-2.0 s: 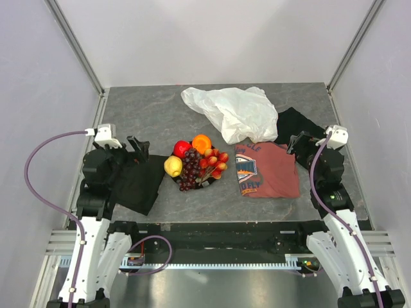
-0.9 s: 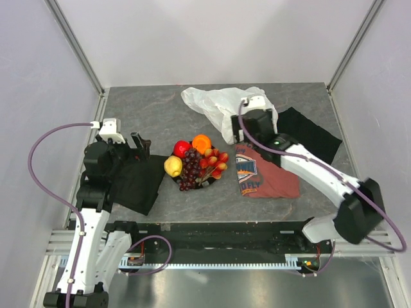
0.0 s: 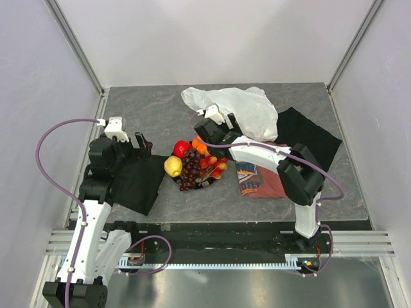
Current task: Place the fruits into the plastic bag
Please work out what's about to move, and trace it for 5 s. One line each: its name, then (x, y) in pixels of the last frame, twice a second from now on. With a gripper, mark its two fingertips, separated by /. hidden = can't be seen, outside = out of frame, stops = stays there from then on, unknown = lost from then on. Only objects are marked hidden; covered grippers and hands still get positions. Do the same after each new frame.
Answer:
white plastic bag: (236, 112) (238, 112) (243, 108) (219, 85) (213, 98) (207, 103) (206, 106) (206, 105) (213, 112) (221, 122) (218, 117)
robot's left gripper: (129, 143)/(150, 143) (129, 145)/(150, 144) (128, 145)/(150, 144) (128, 143)/(150, 143) (134, 131)/(154, 133) (132, 110)/(148, 108) (129, 111)/(145, 109) (134, 109)/(148, 106) (140, 104)/(151, 100) (155, 102)/(164, 97) (186, 108)/(187, 108)
robot's right gripper: (221, 135)/(240, 128) (230, 134)/(240, 130) (240, 122)/(240, 122) (248, 100)/(248, 100) (250, 108)/(250, 108) (249, 113)/(249, 113) (247, 117)/(247, 117) (249, 120)/(249, 120) (250, 124)/(250, 124) (249, 131)/(249, 131) (250, 135)/(250, 135)

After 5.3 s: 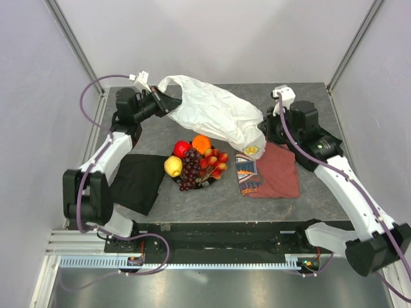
white plastic bag: (217, 114) (195, 101) (185, 116) (191, 116) (198, 116) (204, 116) (208, 111) (217, 108) (243, 111) (250, 115) (249, 119)
robot's left gripper: (182, 101)/(182, 101) (178, 93)/(178, 93) (199, 126)/(199, 126) (203, 132)/(203, 132) (207, 138)/(214, 139) (169, 121)/(190, 128) (149, 122)/(171, 127) (141, 107)/(162, 111) (160, 105)/(175, 116) (166, 104)/(179, 112) (177, 115)/(188, 120)
robot's right gripper: (259, 125)/(259, 125) (235, 101)/(254, 99) (225, 114)/(240, 113) (206, 134)/(225, 130) (221, 132)/(222, 132) (232, 114)/(232, 114) (230, 115)/(230, 115) (243, 104)/(243, 104) (254, 95)/(254, 95) (260, 96)/(260, 96) (262, 99)/(262, 99)

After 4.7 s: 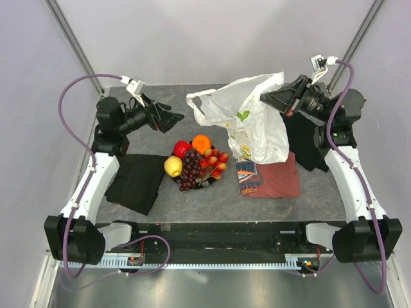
white plastic bag: (249, 117) (249, 120) (246, 122) (218, 114) (200, 118) (196, 119) (199, 116) (204, 117) stops
robot's left gripper: (172, 107)/(183, 115) (181, 112)/(191, 116) (197, 110)/(197, 110) (187, 100)/(187, 100) (172, 105)/(172, 105) (178, 127)/(178, 127) (179, 112)/(179, 112) (174, 116)/(174, 116) (174, 118)/(174, 118) stops
robot's right gripper: (260, 96)/(260, 96) (263, 100)/(263, 100) (263, 104)/(263, 104) (245, 103)/(245, 103) (231, 104)/(231, 104) (225, 118)/(238, 114) (240, 118)/(261, 113) (246, 145)/(265, 140) (241, 141)/(260, 135) (199, 162)/(215, 153) (188, 161)/(200, 156)

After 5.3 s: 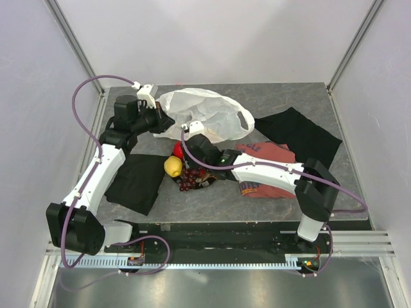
dark red grape bunch: (189, 169) (189, 169) (189, 169) (189, 169) (191, 166) (194, 157) (195, 145) (198, 128) (199, 113) (196, 116) (199, 108)
yellow lemon: (173, 166) (173, 166) (173, 166) (173, 166) (173, 166) (176, 167) (179, 168) stops
robot's right gripper: (185, 157)/(194, 153) (189, 155)/(196, 152) (190, 157)/(196, 154) (192, 156)/(194, 155) (195, 151)/(196, 151) (196, 144)/(196, 144) (196, 138)/(196, 138) (204, 111)/(204, 111) (199, 99)/(200, 99) (199, 106)/(199, 106) (196, 88)/(197, 88)

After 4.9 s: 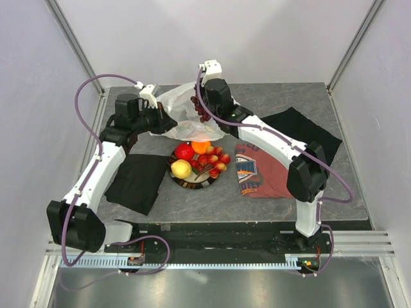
dark red grape bunch: (202, 107) (191, 112) (181, 118) stops
yellow lemon: (181, 169) (181, 169) (181, 169) (181, 169) (181, 169) (181, 169) (181, 169) (181, 169) (181, 169) (182, 168) (190, 164)
robot's right gripper: (199, 91)/(200, 90) (182, 94)/(182, 94) (180, 119)/(180, 119) (177, 119)/(193, 117) (188, 114)/(204, 112) (190, 137)/(200, 131) (178, 170)/(187, 160) (164, 168)/(171, 159) (168, 164)/(173, 158) (172, 161)/(172, 161) (186, 149)/(186, 149)

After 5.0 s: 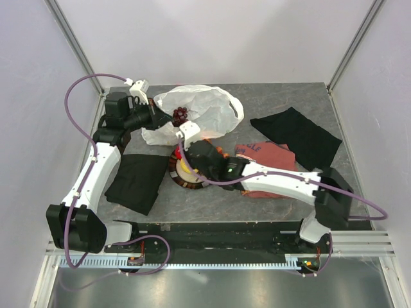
yellow lemon: (189, 164) (197, 160) (213, 142) (208, 123) (188, 113) (178, 129) hidden hidden hidden hidden hidden
robot's right gripper: (185, 150)/(185, 150) (195, 145)/(195, 145) (217, 122)/(217, 122) (211, 107)/(211, 107) (189, 99)/(189, 99) (164, 126)/(164, 126) (170, 132)/(170, 132) (167, 134)/(174, 133) (165, 135)/(179, 132) (176, 122)/(191, 119) (186, 124)/(200, 119)

